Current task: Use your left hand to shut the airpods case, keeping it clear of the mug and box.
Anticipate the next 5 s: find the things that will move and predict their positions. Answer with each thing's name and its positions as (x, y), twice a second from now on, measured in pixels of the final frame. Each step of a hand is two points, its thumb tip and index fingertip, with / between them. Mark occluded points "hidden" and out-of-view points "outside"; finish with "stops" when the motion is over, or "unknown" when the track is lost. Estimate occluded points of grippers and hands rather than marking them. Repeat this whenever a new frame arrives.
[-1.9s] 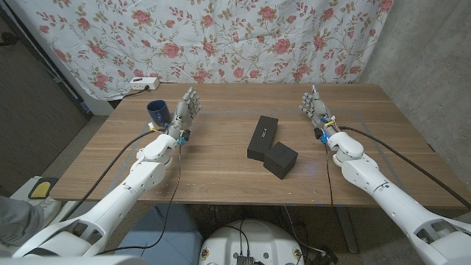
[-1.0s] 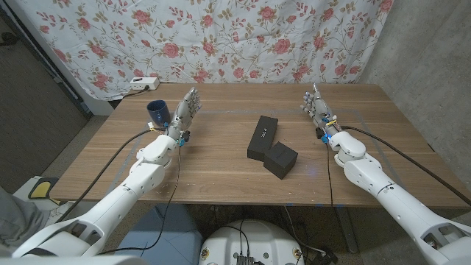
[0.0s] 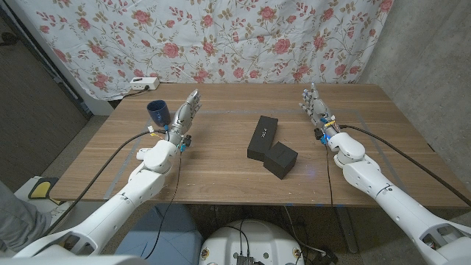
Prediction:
left robot hand: (197, 90)/(198, 93) (196, 93)/(197, 95) (195, 94)/(196, 96) (198, 96)/(197, 96) (203, 98)/(198, 95) (202, 101)/(195, 96) (198, 104)/(189, 97) (196, 107)/(184, 99) (193, 108)/(179, 100) (190, 111)/(173, 101) (186, 113)/(168, 104)
right robot hand: (312, 83)/(305, 91) (309, 85)/(304, 92) (312, 84)/(308, 90) (316, 82)/(311, 89) (320, 81)/(315, 87) (321, 79)/(316, 87) stops

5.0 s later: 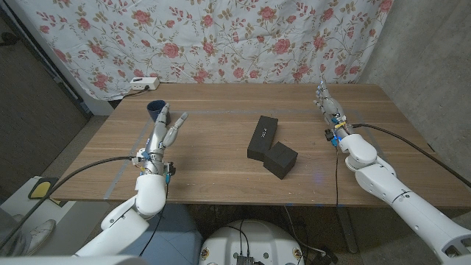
left robot hand: (186, 113)/(168, 104) (182, 115)/(162, 106) (175, 119)/(154, 110) (173, 123)/(150, 113) (172, 128)/(148, 117) (171, 133)/(146, 122) (168, 138)/(143, 128) (162, 142)/(137, 133) (156, 144)/(131, 136) (151, 148)/(124, 140) (149, 151)/(120, 143)
right robot hand: (323, 79)/(319, 87) (322, 79)/(318, 86) (320, 79)/(316, 85) (318, 80)/(313, 88) (318, 80)/(313, 88) (318, 81)/(313, 88) (317, 80)/(313, 88) (316, 81)/(312, 89) (315, 83)/(311, 91) stops

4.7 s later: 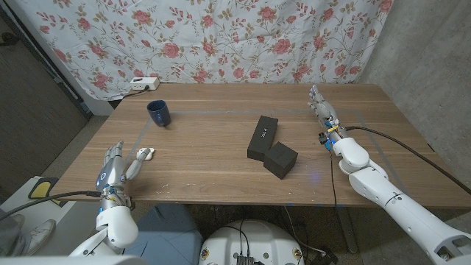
left robot hand: (149, 149)/(121, 142) (149, 152)/(119, 144) (149, 154)/(117, 145) (146, 156)/(114, 145) (145, 158)/(112, 145) (145, 158)/(111, 145) (145, 157)/(110, 144) (145, 157)/(110, 144) (146, 156)/(111, 144) (148, 156)/(113, 144) (150, 156)/(115, 144)

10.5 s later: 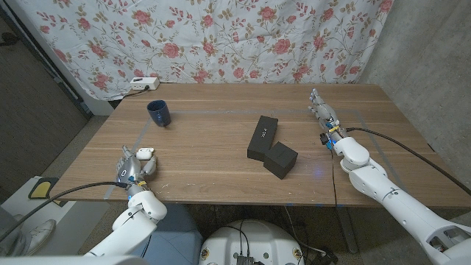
white AirPods case: (146, 154) (147, 154) (147, 153) (148, 152) (148, 149) (148, 145) (151, 140) (159, 131) (169, 125) (179, 120) (192, 113)
left robot hand: (155, 156)/(124, 146) (155, 156)/(125, 145) (156, 155)/(127, 144) (156, 154)/(128, 142) (156, 151)/(127, 138) (156, 148)/(126, 134) (158, 142)/(128, 129) (166, 135)/(136, 120) (176, 128)/(146, 113) (187, 124)/(158, 108) (199, 117)/(171, 102)
right robot hand: (314, 89)/(310, 98) (315, 89)/(311, 98) (316, 90)/(311, 98) (317, 90)/(312, 98) (317, 88)/(313, 97) (318, 88)/(314, 96) (319, 88)/(314, 96) (319, 88)/(315, 96) (322, 88)/(317, 96) (325, 87)/(319, 95) (326, 85)/(320, 92)

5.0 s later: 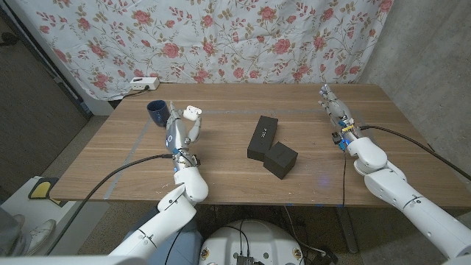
white AirPods case: (192, 113) (205, 109) (216, 107) (224, 105) (234, 103) (242, 101) (250, 100) (255, 100) (259, 101) (261, 101) (264, 103)
left robot hand: (199, 117)/(171, 102) (212, 113)/(185, 95) (222, 111)/(197, 92) (231, 110)/(207, 89) (241, 110)/(218, 86) (248, 109)/(226, 84) (256, 107)/(236, 83) (261, 108)/(242, 81) (264, 109)/(245, 81) (267, 109)/(248, 82) (270, 110)/(252, 84)
right robot hand: (326, 85)/(320, 92) (323, 82)/(315, 91) (321, 81)/(311, 91) (319, 79)/(308, 90) (314, 78)/(301, 90) (309, 77)/(296, 91) (303, 79)/(291, 94) (297, 81)/(286, 97) (293, 82)/(283, 100) (290, 84)/(281, 103) (288, 86)/(279, 105)

